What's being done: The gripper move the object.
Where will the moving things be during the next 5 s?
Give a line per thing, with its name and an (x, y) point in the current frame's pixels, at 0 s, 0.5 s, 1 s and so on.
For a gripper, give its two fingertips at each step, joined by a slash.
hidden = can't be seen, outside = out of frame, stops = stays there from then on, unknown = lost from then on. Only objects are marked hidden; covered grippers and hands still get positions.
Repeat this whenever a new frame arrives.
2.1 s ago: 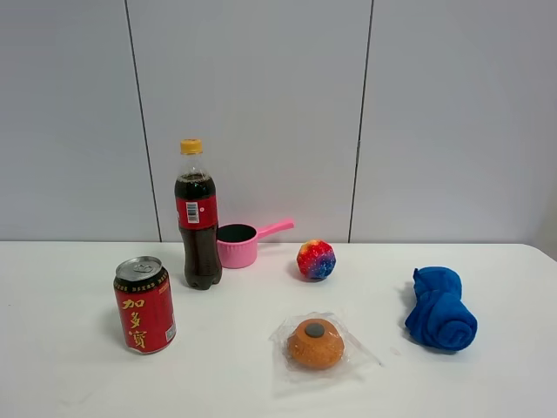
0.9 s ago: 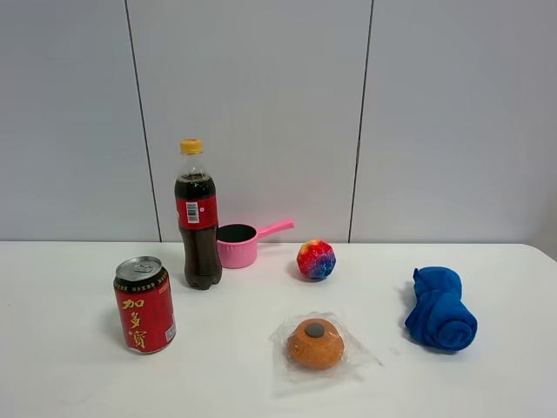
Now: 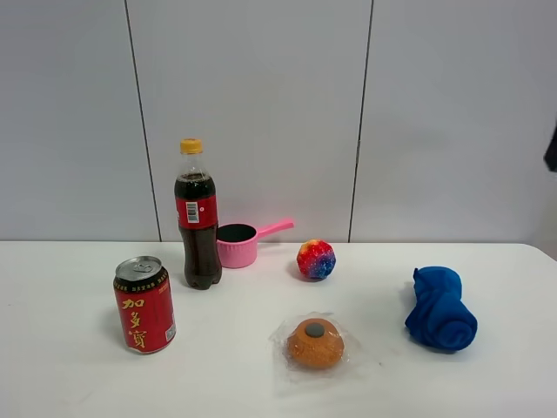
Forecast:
rolled blue cloth: (440, 310) (440, 310) (441, 309) (442, 307) (443, 306) (378, 129) (273, 181) (169, 232) (122, 291) (137, 345) (148, 359)
black robot gripper: outside (426, 257)/(510, 259) (426, 276)/(493, 276) (425, 295)/(476, 292) (424, 314)/(459, 308) (360, 143)/(387, 132) (268, 203)/(290, 190) (176, 262)/(192, 248) (136, 323)/(148, 308) (152, 374)/(161, 357) (159, 386)/(169, 362)

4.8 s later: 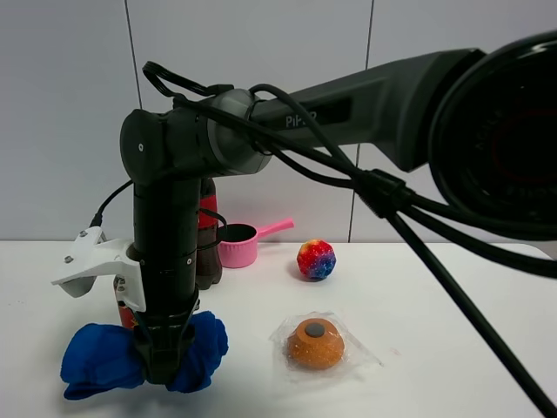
rolled blue cloth: (145, 355) (151, 365) (156, 372) stops
black robot gripper: (158, 383)/(167, 366) (159, 389)/(172, 355) (138, 335)/(154, 304) (144, 113)/(161, 100) outside outside outside outside outside outside outside

